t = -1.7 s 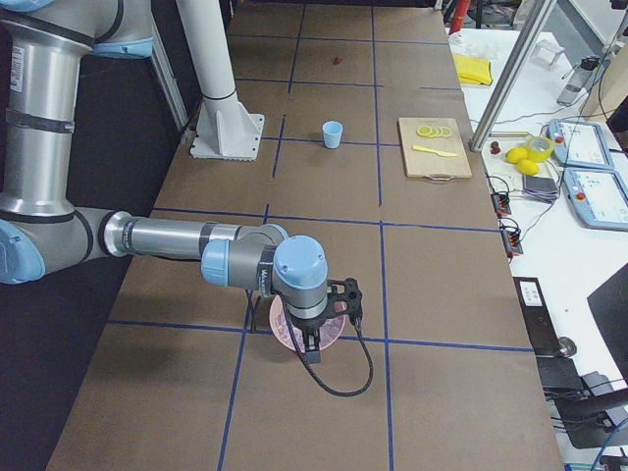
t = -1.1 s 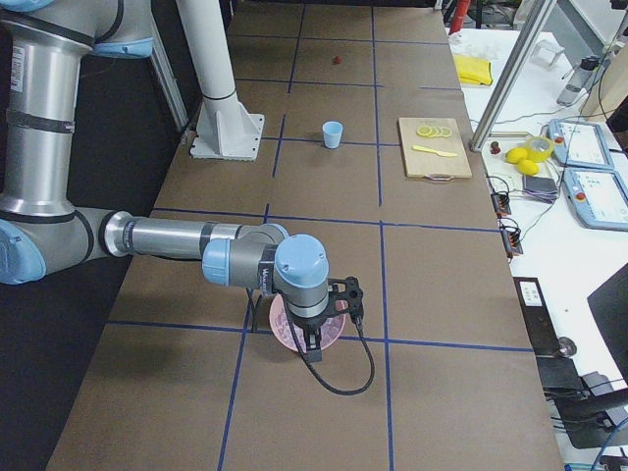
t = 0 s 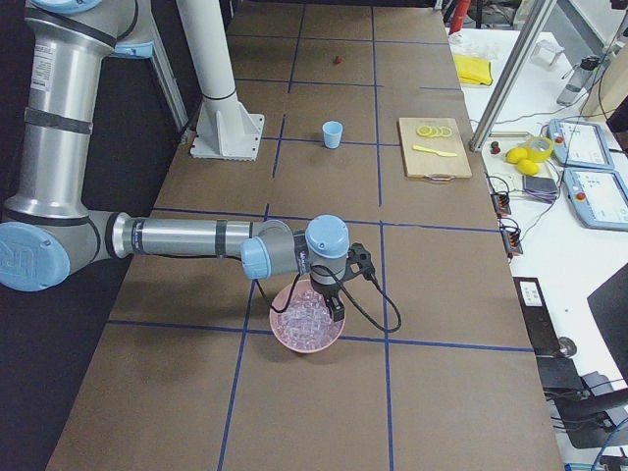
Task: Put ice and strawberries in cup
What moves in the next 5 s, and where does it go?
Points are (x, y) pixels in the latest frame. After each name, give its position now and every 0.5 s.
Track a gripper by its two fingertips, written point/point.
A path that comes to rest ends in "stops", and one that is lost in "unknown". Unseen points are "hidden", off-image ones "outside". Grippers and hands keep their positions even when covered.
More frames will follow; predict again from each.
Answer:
clear ice cube: (329, 324) (329, 324) (329, 324) (329, 324) (329, 324) (330, 321) (332, 317) (338, 300) (349, 245) (353, 196) (347, 154)
robot's right gripper: (320, 285)/(333, 315) (316, 288)/(329, 317) (319, 296)/(331, 324) (322, 296)/(332, 323) (315, 300)/(325, 326) (315, 301)/(323, 323) (323, 307)/(326, 314) (331, 290)/(334, 297) (350, 239)/(351, 245) (360, 189)/(360, 195) (350, 147)/(350, 152)

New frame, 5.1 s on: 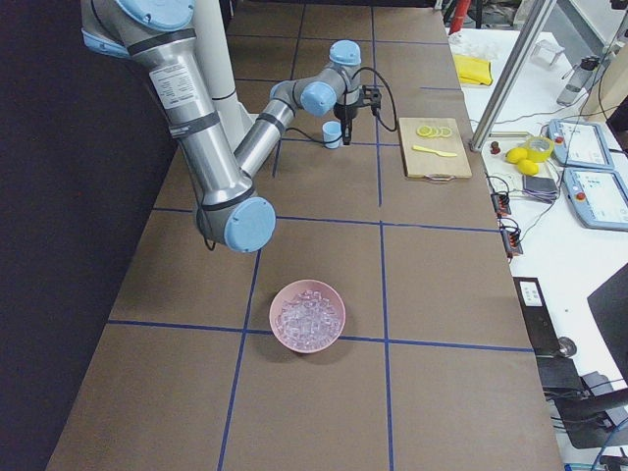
clear ice cube: (345, 143) (341, 135) (336, 127) hidden hidden hidden hidden hidden hidden hidden hidden
robot's right gripper: (346, 139)/(346, 144) (338, 119)/(337, 123) (337, 119)/(337, 122) (334, 122)/(334, 126) (335, 118)/(334, 127) (343, 112)/(342, 127) (359, 129)/(362, 147) (357, 171)/(369, 192) (341, 216)/(358, 240) (316, 246)/(332, 272) (311, 270)/(325, 296)

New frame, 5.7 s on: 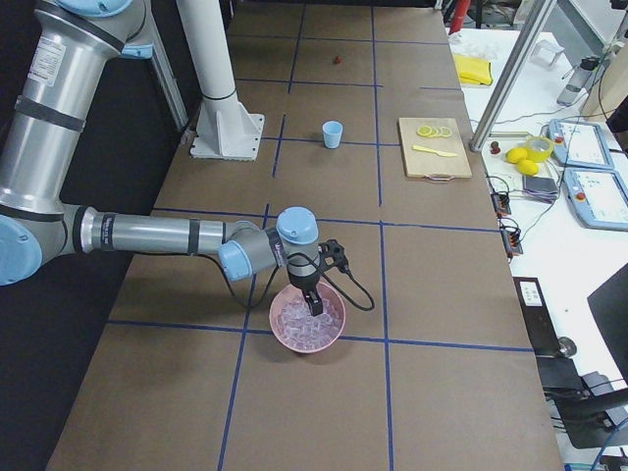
clear ice cube: (306, 317) (306, 317) (306, 317) (306, 317) (306, 317) (306, 317) (314, 301) (326, 273) (339, 246) (340, 208) (338, 168)
robot's right gripper: (303, 287)/(314, 312) (303, 292)/(313, 314) (301, 294)/(311, 315) (298, 298)/(307, 319) (297, 301)/(306, 319) (297, 303)/(305, 319) (300, 309)/(303, 316) (309, 292)/(312, 298) (335, 244)/(337, 250) (352, 195)/(352, 200) (345, 140)/(345, 144)

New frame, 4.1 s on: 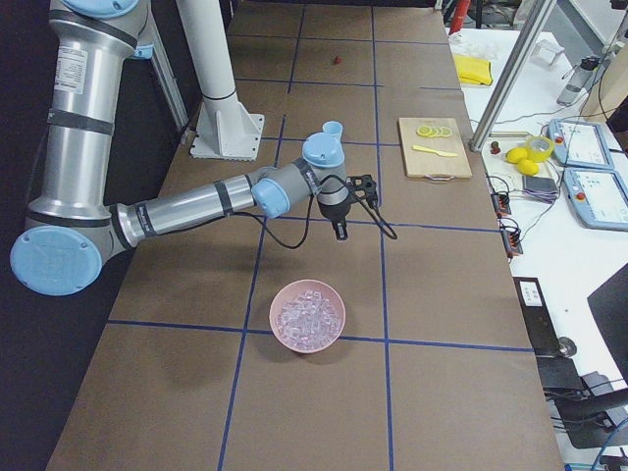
clear ice cube: (342, 238) (340, 198) (337, 157) (334, 116) (332, 116) (331, 123) hidden hidden hidden hidden hidden
robot's right gripper: (341, 232)/(343, 238) (352, 180)/(353, 186) (342, 128)/(342, 133) (336, 108)/(336, 112) (332, 116)/(331, 119) (331, 121)/(331, 125) (332, 115)/(331, 127) (342, 116)/(342, 130) (350, 142)/(355, 159) (352, 185)/(363, 207) (334, 238)/(348, 264)

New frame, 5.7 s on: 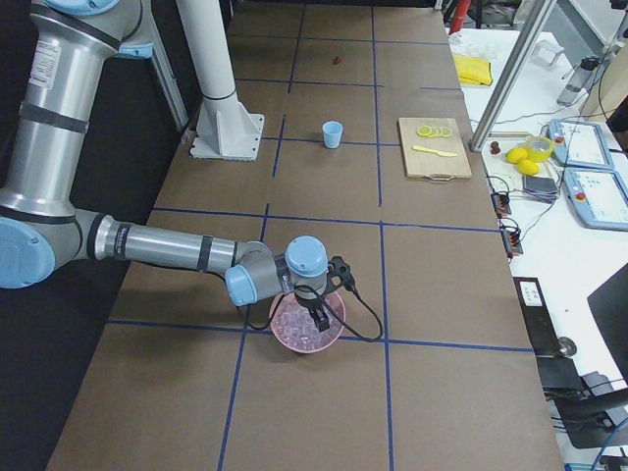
clear ice cube: (316, 339) (316, 339) (316, 339) (316, 339) (316, 339) (316, 339) (331, 296) (348, 247) (349, 202) (348, 157) (346, 114)
robot's right gripper: (305, 296)/(319, 324) (300, 311)/(313, 338) (300, 317)/(311, 342) (301, 319)/(311, 343) (304, 325)/(311, 342) (305, 330)/(308, 337) (313, 312)/(316, 319) (337, 247)/(339, 254) (359, 186)/(360, 192) (350, 136)/(350, 140) (342, 111)/(341, 115)

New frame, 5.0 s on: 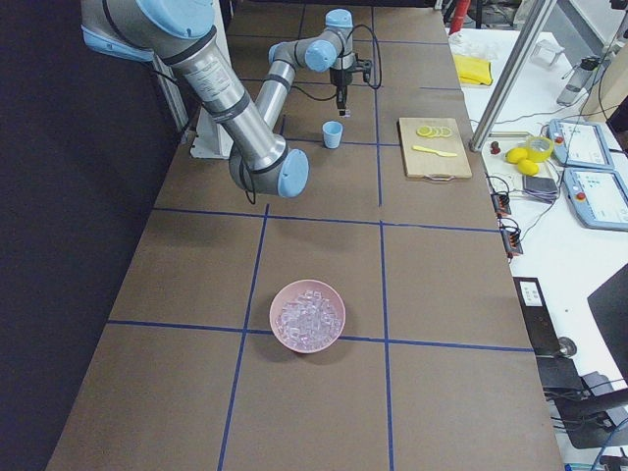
robot's left gripper: outside outside outside outside outside outside outside outside outside (351, 1)/(348, 9) (344, 23)/(341, 31)
robot's right gripper: (342, 111)/(342, 115) (332, 112)/(331, 116) (330, 116)/(330, 120) (331, 109)/(329, 120) (348, 106)/(347, 121) (375, 136)/(380, 154) (385, 194)/(399, 218) (344, 272)/(359, 303) (300, 310)/(306, 346) stops

